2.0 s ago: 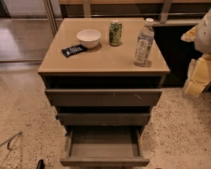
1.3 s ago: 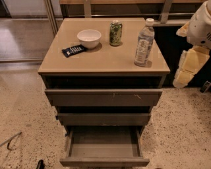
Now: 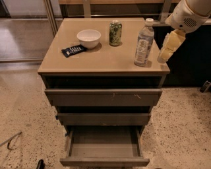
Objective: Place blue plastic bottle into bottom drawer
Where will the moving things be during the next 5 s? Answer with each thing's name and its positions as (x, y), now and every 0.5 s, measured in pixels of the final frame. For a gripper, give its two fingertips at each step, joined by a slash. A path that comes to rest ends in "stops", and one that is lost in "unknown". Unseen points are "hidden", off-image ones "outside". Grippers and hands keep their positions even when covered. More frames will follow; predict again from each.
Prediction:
clear plastic bottle with blue label: (144, 44) (144, 44) (144, 44) (144, 44) (144, 44) (144, 44) (144, 44) (144, 44) (145, 43) (146, 41) (153, 42)
robot gripper: (161, 61)/(165, 22) (158, 59)/(164, 22) (153, 56)/(161, 23) (150, 56)/(158, 26) (146, 55)/(154, 28) (143, 54)/(151, 29) (140, 53)/(148, 30) (139, 49)/(144, 34) (140, 48)/(144, 35) (142, 47)/(146, 34) (148, 48)/(152, 34)

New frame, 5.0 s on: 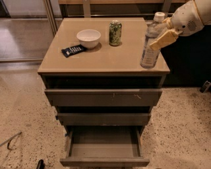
clear plastic bottle with blue label: (153, 42) (153, 43) (153, 53) (153, 68) (149, 86) (147, 95) (144, 107) (139, 119) (137, 124) (135, 127) (131, 131)
robot gripper: (148, 48)/(152, 34) (149, 50)/(152, 36) (148, 60)/(152, 46) (148, 74)/(151, 59) (144, 92)/(148, 78) (142, 100)/(146, 87) (139, 113)/(143, 101) (135, 124)/(139, 113) (133, 130)/(136, 119) (131, 133)/(134, 121) (127, 137)/(130, 125)

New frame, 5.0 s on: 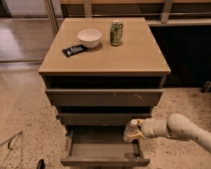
clear plastic bottle with blue label: (131, 131) (128, 137) (126, 139) (125, 140) (124, 140) (123, 142) (122, 144) stops
robot gripper: (127, 137)/(130, 125) (124, 142)/(127, 131) (123, 144)/(125, 133) (122, 145)/(124, 135) (120, 145)/(123, 135) (120, 147)/(122, 137) (119, 148)/(121, 138) stops

